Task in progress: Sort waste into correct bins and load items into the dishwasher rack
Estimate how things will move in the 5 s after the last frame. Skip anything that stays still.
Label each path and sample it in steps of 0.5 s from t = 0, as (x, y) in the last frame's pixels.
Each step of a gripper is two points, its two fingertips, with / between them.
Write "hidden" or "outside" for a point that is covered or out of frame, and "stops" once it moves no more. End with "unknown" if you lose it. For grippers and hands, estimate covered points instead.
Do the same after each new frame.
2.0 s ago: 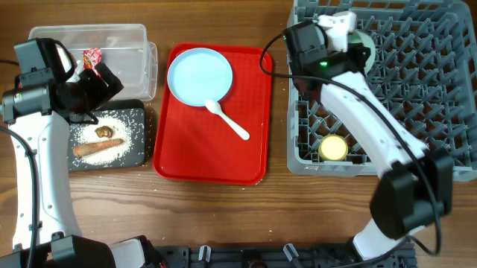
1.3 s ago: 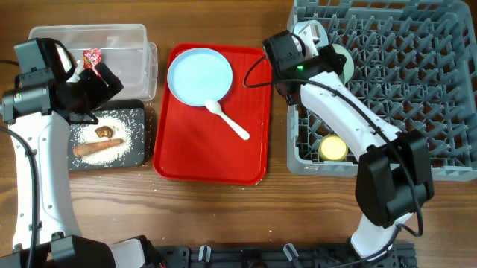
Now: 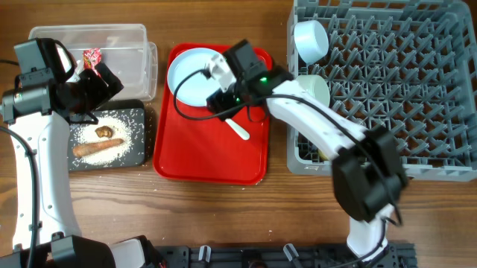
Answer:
white plastic spoon: (227, 119) (224, 121) (220, 122) (236, 79) (350, 95) (375, 130) (388, 136) stops
light blue plate: (200, 77) (200, 77) (200, 70) (200, 72) (200, 73) (200, 73) (200, 73) (200, 73) (200, 73) (194, 77) (251, 63)
robot's right gripper: (209, 109)/(225, 95) (213, 123)/(226, 113) (215, 117)/(216, 117) (215, 87)/(215, 86) (378, 78)/(379, 78) (391, 121)/(393, 125) (375, 89)/(399, 120) (239, 41)/(270, 45) (224, 72)/(240, 75) (226, 77)/(227, 77) (273, 31)/(273, 31)

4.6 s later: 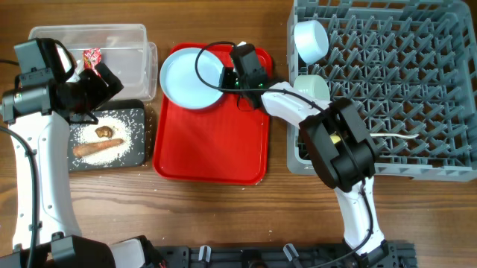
light blue plate: (192, 78) (266, 59) (340, 40) (364, 44) (359, 56) (359, 60) stops
robot's left gripper: (88, 106)/(119, 81) (88, 106)/(119, 81) (89, 106)/(119, 81) (88, 106)/(119, 81) (89, 106)/(119, 81) (89, 106)/(119, 81) (89, 106)/(119, 81) (88, 106)/(119, 81) (88, 106)/(119, 81) (88, 106)/(119, 81) (115, 111)/(151, 103)
robot's right gripper: (223, 78)/(223, 78) (318, 10)/(319, 10) (412, 13)/(412, 13) (369, 34)/(397, 22) (361, 56)/(411, 48) (370, 106)/(429, 97) (381, 105)/(434, 109) (354, 134)/(391, 141) stops

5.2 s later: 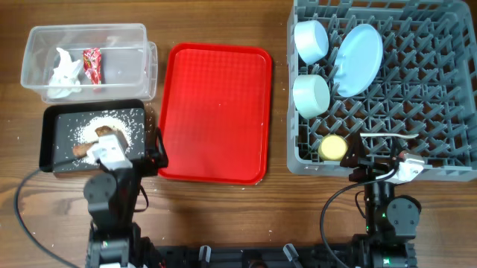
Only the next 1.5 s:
robot's left gripper: (121, 135)/(157, 130) (123, 144)/(159, 141) stops

